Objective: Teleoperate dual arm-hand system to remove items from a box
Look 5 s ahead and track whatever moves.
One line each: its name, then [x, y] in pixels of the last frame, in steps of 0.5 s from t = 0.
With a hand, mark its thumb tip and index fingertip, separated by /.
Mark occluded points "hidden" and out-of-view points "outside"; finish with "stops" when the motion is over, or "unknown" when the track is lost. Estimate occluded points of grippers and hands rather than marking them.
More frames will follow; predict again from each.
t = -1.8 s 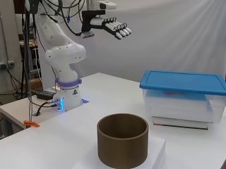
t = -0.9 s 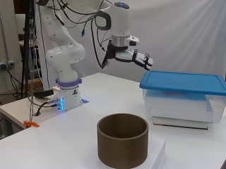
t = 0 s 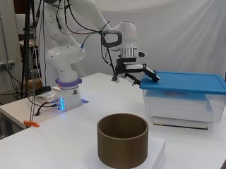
blue plastic lid: [184, 82] [190, 70] [166, 69] [142, 68] [127, 71] [124, 82] [121, 93] stops
red and white snack packet: [174, 90] [174, 90] [174, 90] [174, 90] [174, 90] [174, 90] [174, 90] [174, 90] [174, 90] [170, 91] [166, 91]
five-fingered robot hand: [141, 84]/[156, 78] [149, 55]/[161, 54] [138, 54]/[146, 51] [127, 54]/[132, 48] [127, 54]/[132, 49] [142, 56]/[153, 56] [158, 57]/[174, 63] [168, 69]/[185, 76] [169, 80]/[186, 87] [168, 75]/[184, 81] [166, 70]/[183, 75]

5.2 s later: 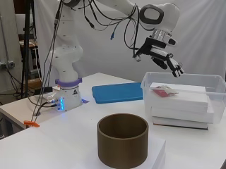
red and white snack packet: [164, 91] [164, 91] [158, 89] [158, 79] [164, 63] [159, 60] [130, 87] [120, 109] [123, 127] [125, 141] [125, 141]
five-fingered robot hand: [166, 68]/[183, 73] [161, 73]/[176, 81] [153, 79]/[166, 85] [153, 74]/[165, 77] [159, 60]/[170, 62] [153, 56]/[165, 58] [122, 80]/[136, 82] [117, 74]/[133, 74] [129, 47]/[148, 44] [137, 24]/[157, 18] [128, 15]/[146, 10]

